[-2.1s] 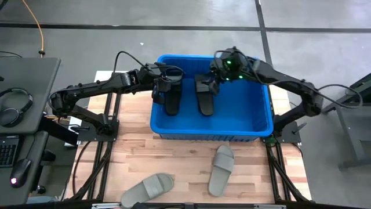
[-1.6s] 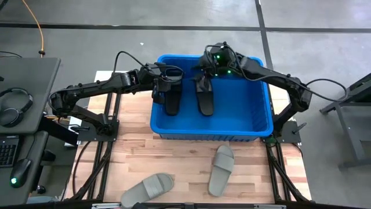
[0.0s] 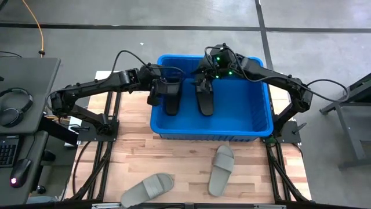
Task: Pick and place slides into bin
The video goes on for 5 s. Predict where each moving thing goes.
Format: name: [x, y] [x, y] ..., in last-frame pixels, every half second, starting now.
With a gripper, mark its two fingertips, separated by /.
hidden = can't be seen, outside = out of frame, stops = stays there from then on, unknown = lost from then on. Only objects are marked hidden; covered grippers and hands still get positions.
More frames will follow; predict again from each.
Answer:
robot's left gripper: [167, 82]/[166, 90] [167, 77]/[167, 85] [167, 85]/[167, 89] [157, 121]/[157, 122] [147, 143]/[147, 143] [146, 174]/[146, 174] [140, 199]/[140, 199] [140, 189]/[138, 194] [146, 186]/[142, 194] [152, 186]/[149, 191] [156, 183]/[155, 186]
robot's right gripper: [189, 83]/[191, 74] [194, 82]/[195, 73] [203, 90]/[204, 82] [208, 124]/[207, 115] [214, 149]/[213, 138] [226, 174]/[224, 163] [228, 191]/[227, 180] [220, 183]/[221, 173] [215, 174]/[218, 165] stops

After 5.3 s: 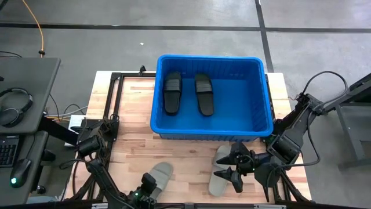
light gray slide sandal: [154, 184] [154, 183] [157, 187] [165, 185] [173, 159] [176, 116] [185, 93] [193, 87] [194, 81] [193, 79] [192, 79]
robot's left gripper: [156, 185]/[156, 185] [155, 184]/[155, 184] [154, 188]/[154, 188] [161, 186]/[161, 186] [171, 158]/[171, 158] [176, 112]/[176, 112] [183, 82]/[183, 82] [193, 78]/[193, 78] [194, 73]/[194, 73] stops
robot's right gripper: [215, 174]/[217, 164] [215, 173]/[217, 163] [215, 179]/[215, 167] [216, 180]/[214, 167] [215, 166]/[214, 153] [211, 119]/[216, 111] [218, 87]/[225, 82] [225, 67]/[230, 66] [221, 55]/[225, 56] [212, 55]/[215, 56] [206, 52]/[208, 54]

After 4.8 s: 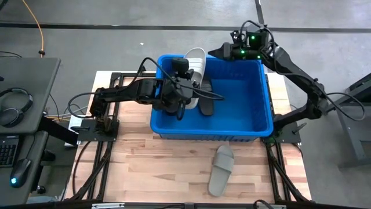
light gray slide sandal: [192, 78] [192, 79] [194, 79] [194, 79] [199, 80] [210, 84] [221, 88] [226, 90] [230, 92] stops
robot's left gripper: [193, 70]/[193, 70] [193, 70]/[193, 70] [194, 70]/[194, 70] [194, 70]/[194, 70] [194, 70]/[194, 70] [193, 65]/[193, 70] [197, 69]/[197, 76] [204, 81]/[205, 88] [204, 83]/[204, 89] [204, 84]/[204, 91] [223, 90]/[222, 96]
robot's right gripper: [208, 53]/[211, 55] [206, 50]/[207, 52] [202, 53]/[204, 55] [202, 53]/[204, 54] [203, 53]/[203, 53] [210, 53]/[210, 53] [226, 61]/[226, 61] [238, 68]/[238, 68] [233, 74]/[233, 74] [236, 71]/[236, 71] [236, 72]/[236, 72]

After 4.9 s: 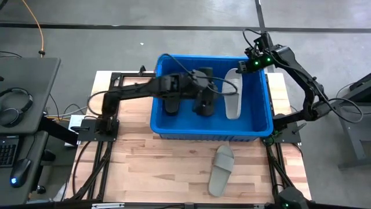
light gray slide sandal: [232, 93] [231, 92] [231, 91] [229, 90] [228, 89] [228, 88] [228, 88] [226, 93] [223, 98] stops
robot's left gripper: [219, 89]/[218, 95] [230, 92]/[228, 98] [227, 82]/[226, 95] [226, 79]/[226, 90] [226, 81]/[226, 87] [226, 83]/[226, 84] [225, 83]/[225, 83] [224, 84]/[224, 84] [224, 90]/[224, 90] [226, 88]/[226, 88] [222, 88]/[222, 88]
robot's right gripper: [236, 72]/[236, 72] [235, 69]/[235, 69] [235, 69]/[235, 69] [234, 68]/[234, 68] [234, 66]/[234, 66] [234, 66]/[234, 66] [233, 65]/[235, 65] [240, 47]/[245, 48] [248, 49]/[252, 49] [255, 60]/[258, 58] [253, 81]/[256, 76]

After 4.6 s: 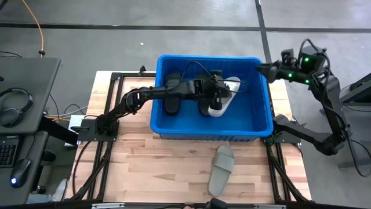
light gray slide sandal: [224, 96] [223, 95] [221, 94] [214, 93] [214, 96] [215, 98] [215, 99] [216, 101] [216, 101] [220, 100] [228, 95]
robot's left gripper: [226, 88]/[226, 88] [221, 89]/[221, 89] [222, 83]/[222, 83] [214, 80]/[214, 80] [214, 84]/[214, 84] [214, 87]/[214, 87] [215, 88]/[215, 88] [215, 90]/[215, 90] [214, 87]/[214, 87] [208, 77]/[211, 85] [195, 62]/[198, 70]
robot's right gripper: [254, 65]/[257, 63] [252, 83]/[255, 77] [245, 85]/[247, 78] [232, 98]/[233, 89] [222, 111]/[220, 101] [216, 116]/[215, 103] [213, 119]/[211, 106] [212, 118]/[211, 108] [212, 115]/[211, 113] [218, 108]/[218, 107] [227, 100]/[227, 99]

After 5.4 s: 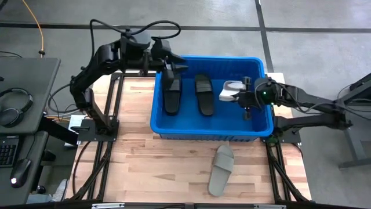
light gray slide sandal: [232, 91] [230, 90] [232, 86] [234, 83] [235, 85] [235, 87] [235, 88] [235, 92] [234, 102] [234, 107] [234, 107]
robot's left gripper: [186, 60]/[188, 66] [186, 69]/[188, 75] [186, 71]/[188, 77] [186, 71]/[188, 77] [185, 72]/[187, 78] [185, 72]/[187, 78] [185, 74]/[187, 80] [186, 75]/[187, 81] [186, 76]/[187, 82] [201, 93]/[201, 99] [201, 95]/[200, 101]
robot's right gripper: [228, 99]/[228, 98] [227, 99]/[227, 98] [230, 94]/[230, 93] [233, 88]/[233, 87] [234, 87]/[235, 82] [237, 83]/[237, 82] [237, 89]/[238, 83] [239, 94]/[240, 88] [241, 93]/[242, 87] [246, 80]/[246, 76] [244, 95]/[247, 91]

